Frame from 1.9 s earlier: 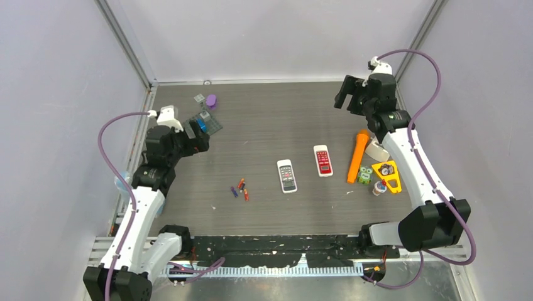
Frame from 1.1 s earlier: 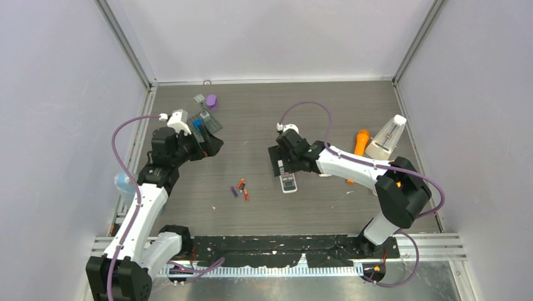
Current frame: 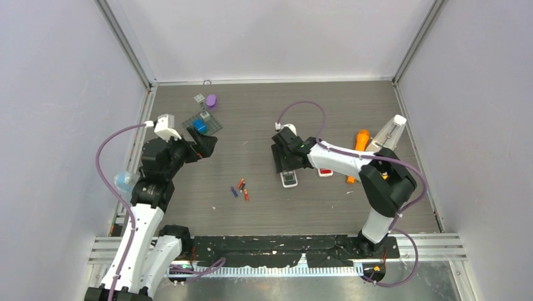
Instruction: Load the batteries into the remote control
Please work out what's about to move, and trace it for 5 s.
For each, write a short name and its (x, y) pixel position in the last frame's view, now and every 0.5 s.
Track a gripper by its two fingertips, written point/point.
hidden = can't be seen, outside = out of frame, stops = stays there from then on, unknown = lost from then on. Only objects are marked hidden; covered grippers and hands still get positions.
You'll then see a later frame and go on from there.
white remote control: (287, 170) (262, 113) (252, 107) (245, 105) (246, 107) (242, 113) (240, 117) (239, 122) (244, 115) (249, 92) (249, 89)
robot's left gripper: (195, 142)/(215, 137) (223, 128)/(234, 128) (246, 120)/(248, 120) (252, 118)/(252, 115) (249, 117)/(255, 120) (234, 118)/(244, 130) (233, 117)/(242, 133) (234, 119)/(242, 135) (221, 108)/(244, 129) (214, 104)/(229, 99) (239, 92)/(243, 88)
robot's right gripper: (280, 167)/(294, 164) (257, 108)/(267, 111) (245, 97)/(249, 101) (241, 100)/(245, 104) (244, 104)/(253, 106) (251, 95)/(265, 88) (244, 118)/(258, 113) (245, 120)/(250, 119) (244, 118)/(247, 118) (254, 88)/(255, 88) (253, 88)/(254, 89)

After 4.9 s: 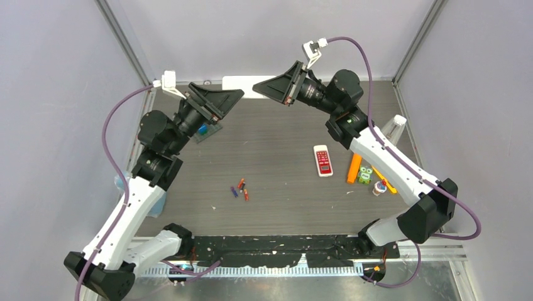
white remote control: (249, 87) (248, 91) (247, 93) (246, 95) (246, 97) (245, 99) (239, 97) (233, 103) (228, 116) (230, 122) (233, 126)
white battery cover: hidden hidden hidden (266, 97) (266, 99) (265, 101) (262, 96) (262, 96) (279, 144) (282, 153) (283, 158)
robot's left gripper: (235, 94)/(242, 89) (244, 89)/(244, 87) (238, 91)/(239, 89) (240, 94)/(240, 92) (238, 94)/(239, 92) (235, 96)/(235, 94) (230, 94)/(231, 92) (228, 102)/(231, 100) (224, 115)/(227, 115) (222, 123)/(226, 123) (225, 127)/(229, 127)
robot's right gripper: (254, 87)/(254, 88) (254, 91)/(254, 92) (259, 92)/(261, 96) (259, 96)/(262, 98) (261, 97)/(262, 99) (263, 97)/(264, 99) (262, 94)/(263, 95) (262, 92)/(263, 92) (276, 137)/(277, 138) (277, 160)/(286, 162) (259, 140)/(272, 140)

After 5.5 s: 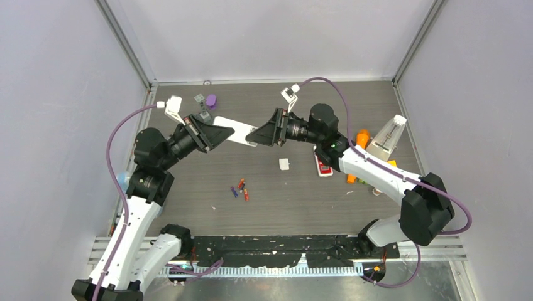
white remote control: (236, 131) (238, 129) (232, 130) (206, 140) (195, 147) (195, 149) (198, 148) (208, 142) (225, 136) (232, 141) (235, 146)
red-orange battery: (246, 195) (246, 195) (246, 195) (246, 195) (246, 195) (248, 195) (251, 194) (257, 175) (264, 140) (259, 145) (255, 158)
robot's left gripper: (231, 128)/(233, 128) (232, 124)/(233, 121) (228, 124)/(228, 123) (196, 134)/(199, 132) (190, 144)/(194, 142) (192, 145)/(196, 143) (194, 145)/(197, 143) (205, 136)/(209, 135) (220, 129)/(222, 128) (228, 135)/(230, 133) (231, 142)/(232, 140)
robot's right gripper: (247, 137)/(252, 136) (244, 129)/(244, 129) (239, 129)/(240, 133) (253, 156)/(265, 155) (242, 193)/(252, 189) (245, 195)/(253, 191) (249, 195)/(252, 194) (258, 173)/(260, 173) (263, 138)/(265, 138) (258, 144)/(260, 145) (255, 159)/(257, 160)

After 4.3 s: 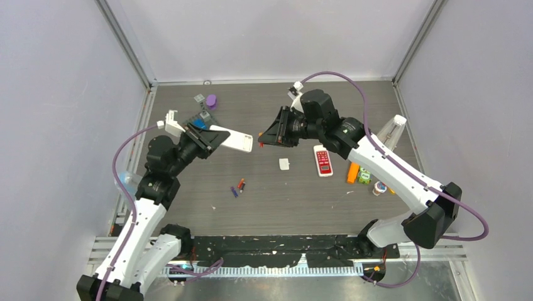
white remote control: (231, 139) (235, 145) (236, 149) (236, 153) (238, 158) (238, 158) (239, 159) (239, 159) (240, 160) stops
red-orange battery: (261, 140) (257, 154) (253, 161) (252, 164) (252, 168) (252, 168) (253, 169) stops
robot's left gripper: (226, 134)/(228, 132) (230, 140)/(232, 139) (231, 143)/(233, 142) (232, 149)/(233, 147) (235, 153)/(236, 151) (235, 154)/(237, 152) (235, 153)/(236, 151) (235, 153)/(236, 152) (235, 154)/(236, 152) (236, 156)/(238, 154) (237, 158)/(239, 155)
robot's right gripper: (260, 140)/(262, 141) (255, 156)/(258, 157) (253, 160)/(256, 162) (252, 162)/(255, 164) (251, 166)/(254, 168) (253, 168)/(255, 169) (254, 167)/(256, 169) (254, 166)/(257, 169) (251, 164)/(258, 170) (256, 156)/(273, 164) (251, 157)/(270, 160)

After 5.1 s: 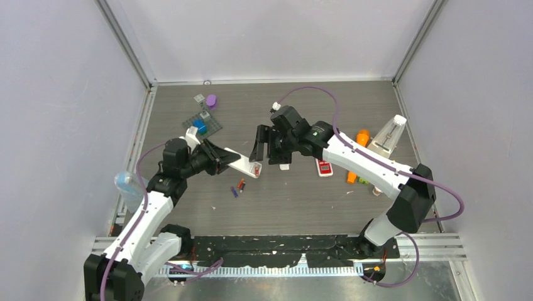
robot's right gripper: (251, 159)/(269, 162) (254, 163)/(266, 164) (256, 164)/(264, 165) (255, 160)/(265, 162) (252, 152)/(275, 155) (255, 170)/(272, 158) (254, 182)/(266, 167) (250, 181)/(263, 167) (251, 179)/(265, 160) (250, 182)/(263, 163) (248, 172)/(265, 158)

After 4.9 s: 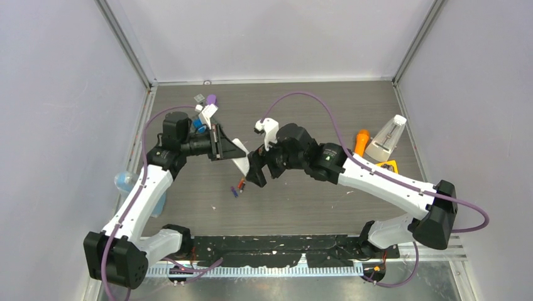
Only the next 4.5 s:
white remote control: (243, 160) (247, 160) (248, 155) (244, 145) (244, 138) (245, 138) (244, 134) (243, 132) (244, 133) (246, 136)
red-orange battery: hidden (257, 178) (254, 174) (246, 164) (246, 157) stops
robot's left gripper: (244, 153)/(246, 153) (247, 154)/(248, 154) (249, 147)/(249, 147) (247, 138)/(247, 136) (246, 134)/(247, 133) (246, 134)/(247, 132) (245, 130)/(247, 128) (245, 129)/(246, 127) (245, 129)/(247, 127) (248, 135)/(249, 133)
robot's right gripper: (248, 176)/(265, 161) (245, 171)/(253, 165) (245, 165)/(246, 165) (241, 152)/(241, 153) (240, 145)/(240, 147) (241, 144)/(242, 150) (243, 148)/(247, 153) (246, 146)/(251, 151) stops

